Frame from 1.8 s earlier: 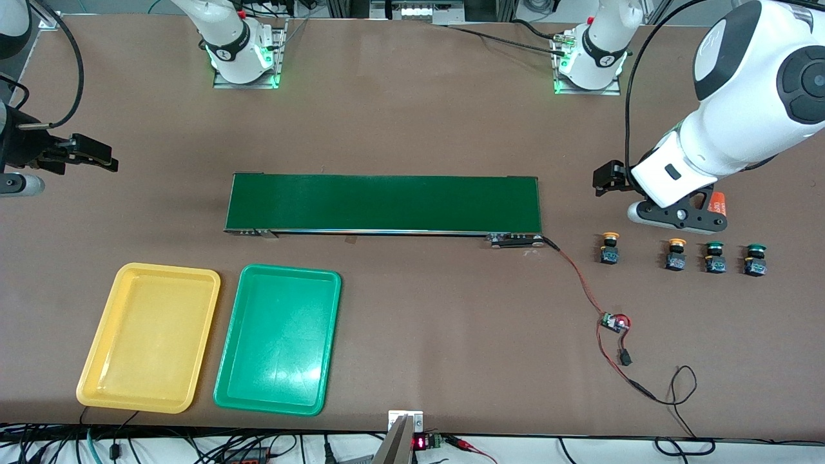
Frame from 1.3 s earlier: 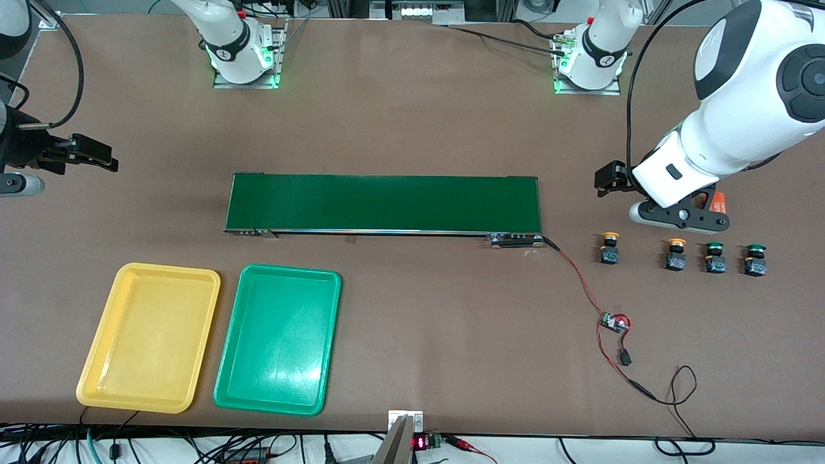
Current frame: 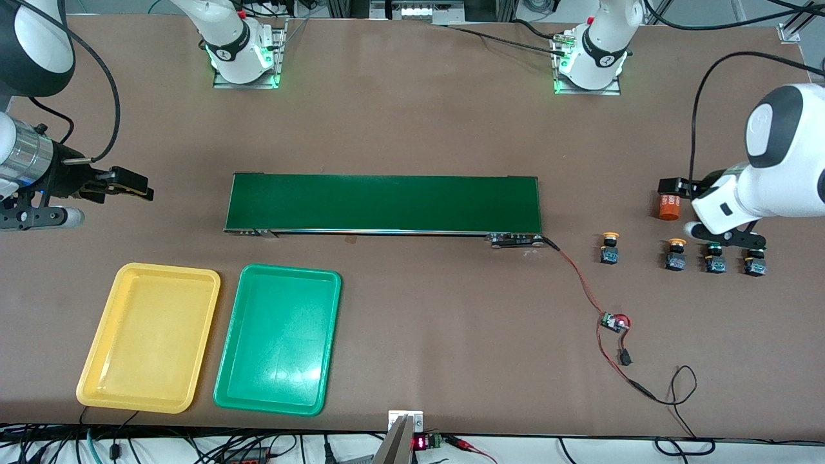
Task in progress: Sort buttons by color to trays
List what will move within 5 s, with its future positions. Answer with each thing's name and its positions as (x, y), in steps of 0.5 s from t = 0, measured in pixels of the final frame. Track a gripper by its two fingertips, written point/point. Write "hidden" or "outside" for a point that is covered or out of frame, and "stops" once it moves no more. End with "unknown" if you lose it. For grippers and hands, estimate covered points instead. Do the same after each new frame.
orange cylinder: (669, 205) (669, 205) (669, 205) (675, 205) (680, 210) (610, 196) hidden hidden (489, 200) (481, 200) (474, 200)
robot's left gripper: (663, 191)/(704, 199) (661, 206)/(697, 213) (663, 203)/(694, 215) (659, 206)/(676, 213) (672, 205)/(687, 215) (599, 200)/(618, 209) (523, 178)/(538, 192) (487, 184)/(493, 202) (482, 192)/(486, 210) (494, 191)/(505, 224) (544, 200)/(569, 232)
robot's right gripper: (105, 199)/(150, 196) (112, 209)/(156, 206) stops

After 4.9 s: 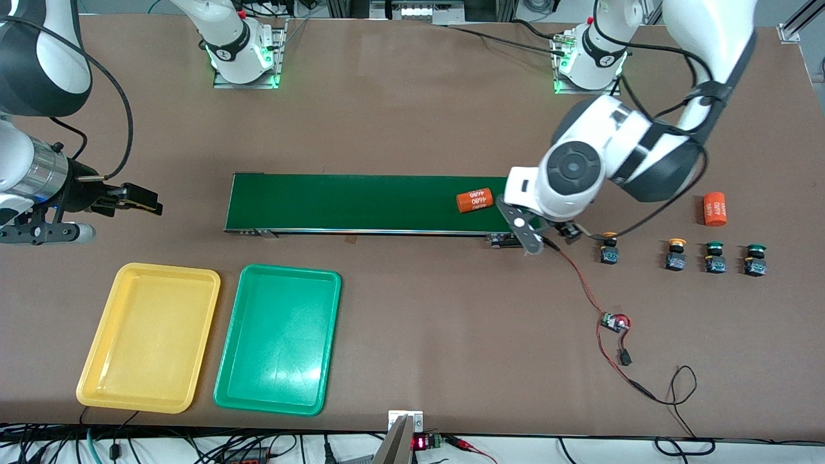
orange cylinder: (474, 200) (467, 200) (460, 200) (452, 200) (444, 200) (436, 200) (427, 200) (419, 200) (411, 200) (402, 200) (394, 200)
yellow-capped push button: (610, 247) (610, 247) hidden hidden hidden (609, 247) (589, 233) (552, 210) (523, 204) (494, 197) (481, 196)
robot's left gripper: (539, 198)/(563, 231) (584, 218)/(620, 240) (591, 230)/(628, 240) (591, 246)/(627, 253) (587, 248)/(621, 253) (597, 250)/(614, 252) (592, 242)/(607, 245) (529, 207)/(544, 209) (489, 197)/(504, 198) (489, 202)/(524, 203) (566, 229)/(603, 225)

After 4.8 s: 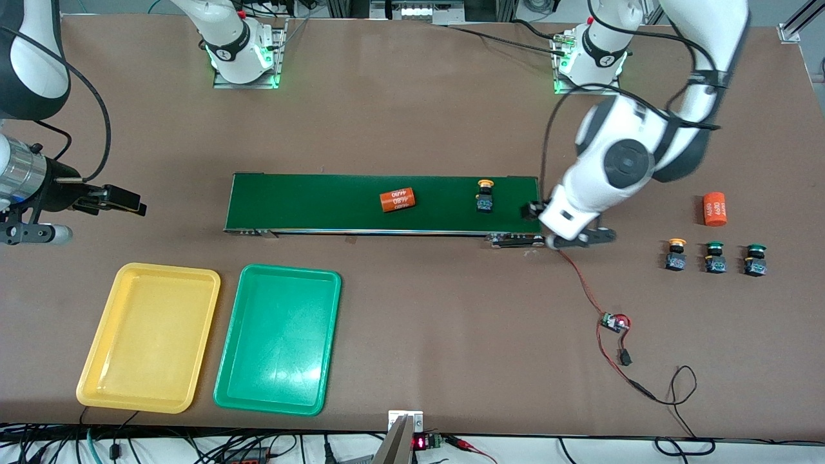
orange cylinder: (397, 200) (389, 200) (381, 200) (373, 200) (365, 200) (357, 200) (349, 199) (341, 198) (334, 198) (327, 198) (321, 198)
yellow-capped push button: (485, 196) (476, 196) (468, 196) (460, 196) (453, 196) (445, 196) (438, 196) (430, 196) (423, 196) (416, 195) (409, 195)
yellow-capped push button: (675, 254) (675, 254) (675, 254) (675, 254) (675, 254) (672, 248) (602, 223) (539, 202) (505, 196) (499, 197) (493, 197)
robot's left gripper: (530, 217)/(567, 213) (614, 245)/(652, 246) (662, 264)/(700, 269) (662, 262)/(698, 269) (664, 260)/(684, 263) (661, 254)/(676, 257) (601, 233)/(617, 240) (522, 204)/(538, 208) (495, 204)/(510, 207) (491, 205)/(516, 209) (530, 205)/(569, 207)
robot's right gripper: (100, 211)/(143, 211) (103, 207)/(146, 207) (125, 195)/(167, 193) (203, 173)/(244, 175) (250, 168)/(290, 170) (261, 171)/(300, 172) (265, 175)/(303, 174) (265, 177)/(304, 175) (267, 178)/(305, 177) (267, 178)/(306, 177) (279, 177)/(317, 176)

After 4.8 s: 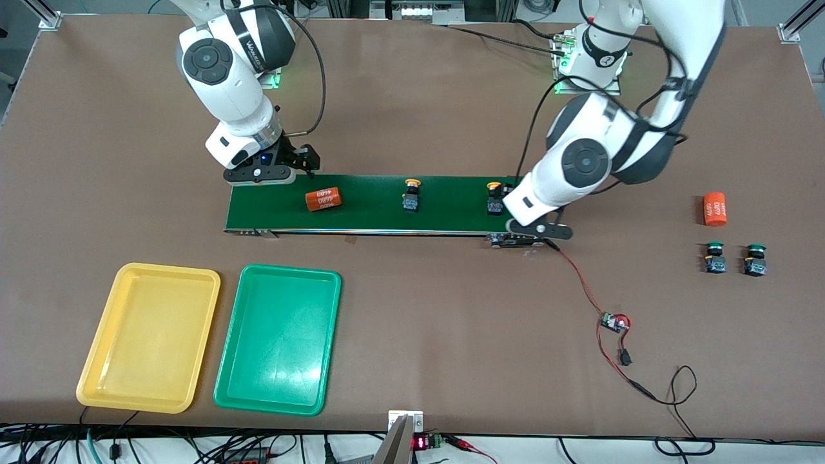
orange cylinder: (324, 198) (316, 198) (309, 198) (302, 198) (295, 200) (288, 200) (281, 200) (274, 200) (267, 200) (261, 201) (253, 201)
yellow-capped push button: (411, 195) (405, 195) (397, 195) (391, 195) (383, 195) (377, 194) (370, 194) (364, 193) (360, 194) (356, 195) (278, 221)
yellow-capped push button: (495, 197) (489, 197) (481, 197) (474, 197) (467, 197) (460, 197) (453, 197) (446, 197) (439, 197) (432, 197) (425, 197)
robot's left gripper: (506, 199)/(543, 204) (576, 222)/(615, 220) (656, 233)/(696, 235) (703, 226)/(743, 231) (712, 212)/(749, 219) (705, 207)/(741, 214) (702, 209)/(737, 215) (697, 206)/(728, 211) (703, 207)/(721, 210) (698, 210)/(716, 216) (651, 203)/(668, 215)
robot's right gripper: (272, 178)/(310, 176) (294, 176)/(331, 173) (315, 176)/(351, 175) (327, 178)/(363, 177) (331, 180)/(367, 179) (330, 183)/(365, 183) (331, 190)/(366, 190) (336, 201)/(370, 203) (339, 202)/(371, 203) (344, 207)/(358, 208) (286, 231)/(304, 232)

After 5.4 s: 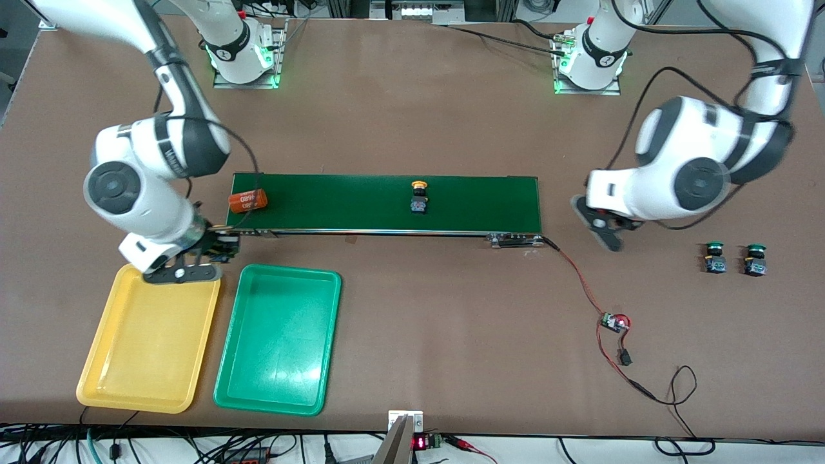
orange cylinder: (247, 201) (241, 201) (233, 200) (222, 200) (196, 218) (190, 219) stops
orange cylinder: hidden (538, 206) (503, 201) (498, 202) (492, 202) (484, 202) (478, 202) (470, 202) (462, 202) (455, 202) (447, 202)
yellow-capped push button: (217, 242) (188, 265) (164, 282) (160, 288) stops
yellow-capped push button: (419, 197) (413, 197) (405, 197) (398, 197) (390, 197) (382, 197) (376, 196) (368, 196) (360, 196) (353, 196) (345, 196)
robot's left gripper: (591, 195)/(604, 212) (530, 199)/(532, 218) (508, 195)/(507, 213) (505, 188)/(503, 216) (535, 186)/(543, 222) (596, 195)/(623, 225) (669, 233)/(710, 250) (704, 274)/(747, 282) (699, 265)/(738, 263) (698, 257)/(734, 254) (692, 260)/(727, 260)
robot's right gripper: (214, 255)/(231, 254) (181, 277)/(198, 275) (156, 291)/(174, 289) (150, 299)/(167, 297) (145, 300)/(173, 297) (149, 284)/(187, 283) (199, 229)/(236, 232) (272, 190)/(307, 198) (293, 186)/(327, 192) (304, 191)/(338, 194) (310, 192)/(344, 194)

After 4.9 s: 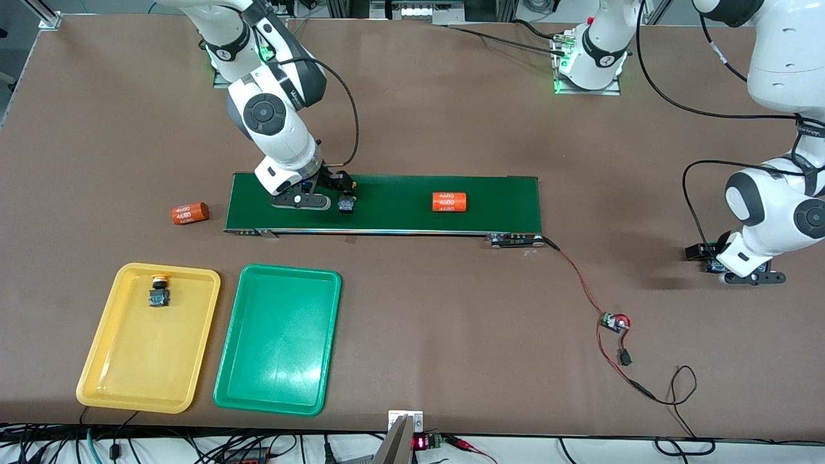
orange cylinder: (449, 202) (442, 201) (434, 201) (426, 201) (419, 201) (411, 201) (404, 201) (396, 201) (388, 201) (381, 201) (375, 201)
yellow-capped push button: (347, 196) (339, 196) (331, 198) (322, 200) (268, 223) (193, 248) (158, 272) (143, 295) (139, 300) stops
green-capped push button: (714, 258) (714, 258) (710, 258) (706, 258) (675, 249) (592, 229) (533, 213) (489, 200) (484, 200) (476, 200) (470, 200)
robot's left gripper: (690, 257)/(725, 256) (695, 262)/(726, 262) (702, 264)/(719, 265) (699, 263)/(716, 267) (665, 253)/(681, 258) (573, 237)/(589, 240) (506, 212)/(521, 212) (478, 202)/(493, 201) (483, 209)/(514, 204) (573, 241)/(613, 233) (685, 262)/(727, 265)
robot's right gripper: (308, 192)/(342, 194) (314, 197)/(348, 199) (313, 204)/(342, 206) (314, 211)/(329, 211) (257, 239)/(273, 239) (182, 264)/(199, 262) (138, 288)/(156, 286) (133, 310)/(151, 307) (130, 314)/(155, 310) (124, 311)/(164, 305) (152, 287)/(192, 285)

